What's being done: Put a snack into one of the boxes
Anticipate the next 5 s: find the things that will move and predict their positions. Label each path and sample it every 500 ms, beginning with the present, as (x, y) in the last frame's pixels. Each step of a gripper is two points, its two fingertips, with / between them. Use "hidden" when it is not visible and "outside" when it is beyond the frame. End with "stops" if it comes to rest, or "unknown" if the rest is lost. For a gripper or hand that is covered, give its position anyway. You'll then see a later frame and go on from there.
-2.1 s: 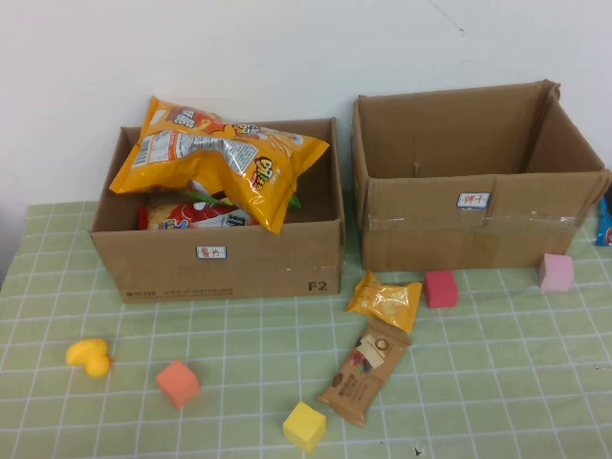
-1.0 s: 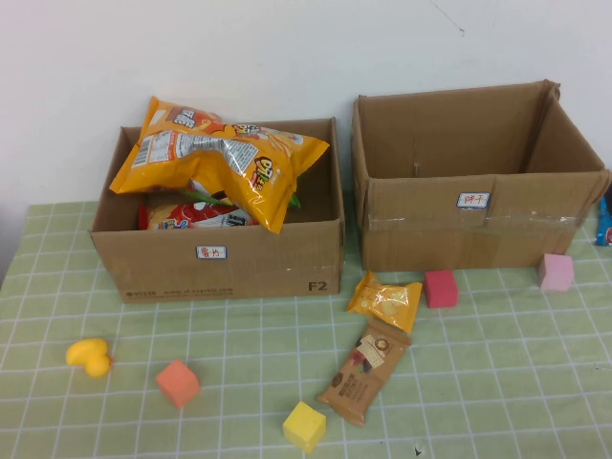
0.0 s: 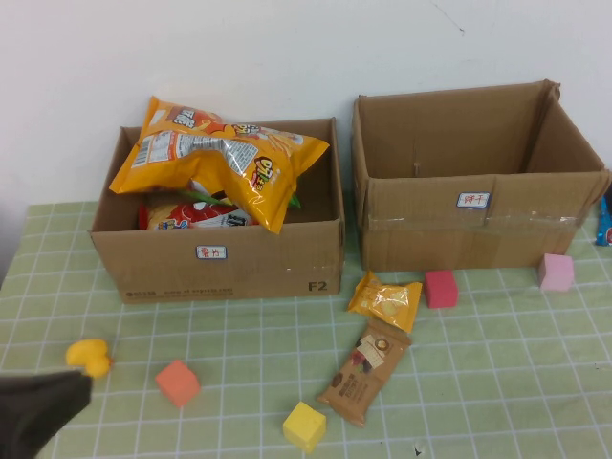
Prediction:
brown snack bar packet: (364, 372) (364, 372) (364, 372) (365, 372) (366, 374) (388, 279) (409, 183) (430, 88) hidden hidden hidden
robot's left gripper: (40, 371)/(40, 371) (199, 321)/(199, 321) (348, 309)/(365, 334) (381, 328)/(421, 372) (383, 351)/(428, 387) (391, 308)/(421, 334) outside/(534, 21) (434, 58)/(473, 73) (415, 4)/(436, 13) (469, 128)/(469, 128) (283, 284)/(283, 284)
robot's right gripper: outside outside outside outside outside outside outside outside outside (555, 262)/(555, 262) (444, 281)/(444, 281)

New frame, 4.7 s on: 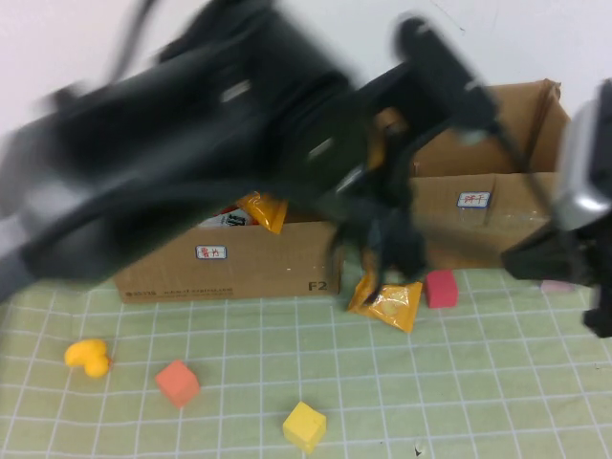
small orange snack packet: (385, 301) (385, 301) (385, 301) (389, 299) (406, 254) (419, 116) (432, 169) stops
robot's left gripper: (422, 159)/(422, 159) (218, 329)/(218, 329) (158, 339)/(158, 339) (134, 374)/(134, 374) (127, 385)/(127, 386) (12, 439)/(12, 439) outside stops
robot's right gripper: (514, 265)/(514, 265) (417, 318)/(418, 301) (385, 336)/(397, 291) (376, 321)/(387, 297) (387, 264)/(391, 258) (433, 95)/(439, 90) (439, 117)/(473, 104) (522, 46)/(522, 45) outside outside outside

